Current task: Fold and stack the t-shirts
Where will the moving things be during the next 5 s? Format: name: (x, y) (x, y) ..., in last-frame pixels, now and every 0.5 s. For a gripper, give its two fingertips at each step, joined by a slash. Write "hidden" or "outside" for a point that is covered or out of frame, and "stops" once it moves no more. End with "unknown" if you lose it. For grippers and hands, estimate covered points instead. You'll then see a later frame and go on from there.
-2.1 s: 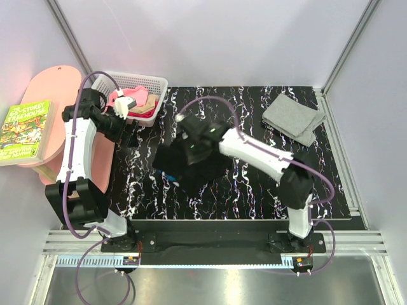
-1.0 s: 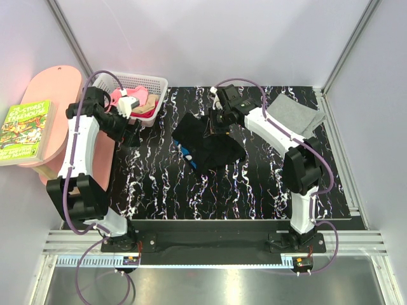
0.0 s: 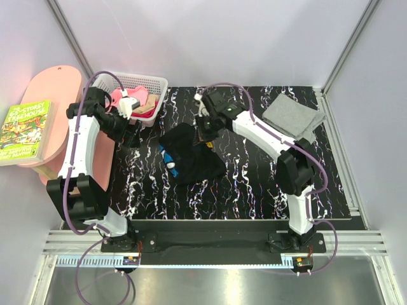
black t-shirt with blue print: (191, 155) (200, 154) stops
robot's left gripper: (124, 136)/(140, 146) (146, 140)/(159, 152) (188, 152)/(196, 164) (194, 162)/(202, 173) (162, 124)/(174, 135) (159, 131)/(171, 140) (169, 133)/(180, 143) (175, 139)/(185, 151) (190, 154)/(198, 167) (180, 151)/(191, 162) (181, 157)/(192, 162)
robot's right gripper: (196, 144)/(196, 144) (218, 153)/(220, 153) (215, 158)/(231, 159) (226, 123)/(244, 130) (211, 128)/(224, 140) (199, 137)/(209, 150) (204, 156)/(214, 170) (198, 117)/(206, 132) (200, 123)/(208, 137) (205, 117)/(215, 131) (196, 134)/(206, 146)

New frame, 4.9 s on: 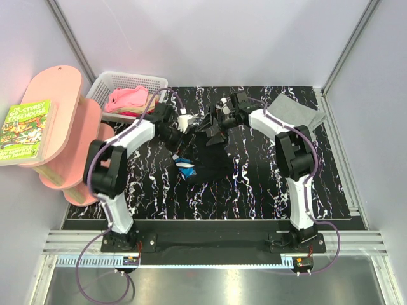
black t-shirt with blue print: (202, 156) (202, 156) (202, 156) (202, 156) (203, 157) (203, 158) (203, 159) (203, 159) (204, 159) (208, 156) (256, 114)
robot's left gripper: (182, 152)/(194, 160) (180, 156)/(192, 162) (192, 155)/(200, 168) (190, 176)/(198, 186) (182, 158)/(190, 169) (189, 160)/(198, 169) (190, 167)/(199, 176) (190, 167)/(199, 178) (190, 167)/(199, 178) (181, 159)/(191, 170) (155, 144)/(167, 156)
robot's right gripper: (197, 131)/(207, 144) (198, 143)/(209, 155) (199, 142)/(209, 155) (199, 142)/(209, 155) (218, 135)/(228, 147) (227, 143)/(238, 154) (219, 144)/(229, 155) (207, 151)/(217, 160) (209, 161)/(211, 162) (214, 153)/(215, 154) (256, 108)/(256, 110)

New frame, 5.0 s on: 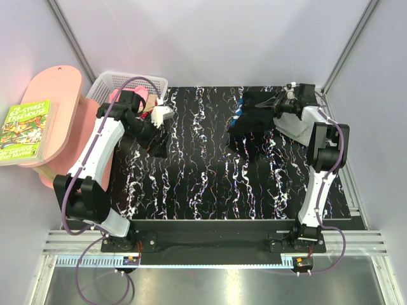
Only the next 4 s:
black t-shirt with blue print: (256, 114) (272, 111) (286, 122) (293, 126) stops
robot's left gripper: (155, 144)/(167, 156) (153, 149)/(165, 160) (153, 149)/(165, 160) (155, 148)/(165, 160) (154, 147)/(165, 158) (154, 147)/(165, 158) (152, 143)/(164, 153) (153, 144)/(165, 154) (150, 137)/(164, 145)
robot's right gripper: (256, 108)/(256, 110) (288, 95)/(288, 96) (294, 112)/(296, 125) (320, 104)/(332, 121) (287, 100)/(297, 116) (284, 103)/(295, 118) (262, 95)/(277, 106) (260, 126)/(273, 138) (269, 95)/(285, 105)

